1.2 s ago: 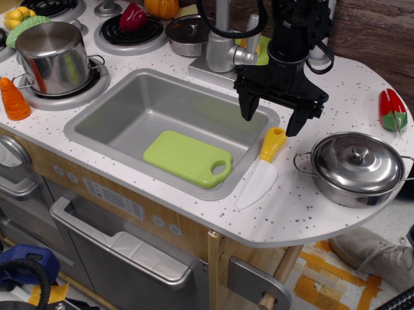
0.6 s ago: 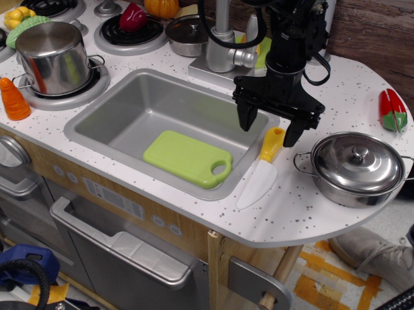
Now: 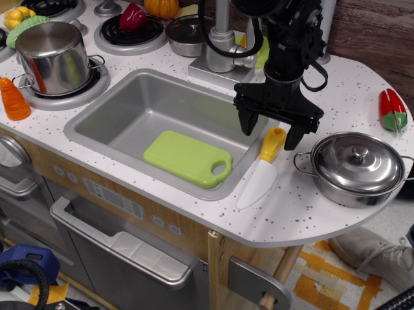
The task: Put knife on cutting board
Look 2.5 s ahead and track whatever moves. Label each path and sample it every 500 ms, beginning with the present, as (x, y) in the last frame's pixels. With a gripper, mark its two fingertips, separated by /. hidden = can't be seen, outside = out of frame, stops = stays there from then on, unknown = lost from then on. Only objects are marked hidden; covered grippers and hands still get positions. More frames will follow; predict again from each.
toy knife with yellow handle and white blade: (263, 170) (260, 168) (246, 157) (231, 146) (200, 133) (185, 144)
black robot gripper: (247, 135)/(289, 150) (246, 142)/(285, 157) (236, 133)/(269, 146) (227, 124)/(252, 136) (202, 111)/(223, 122) (188, 119)/(208, 130)

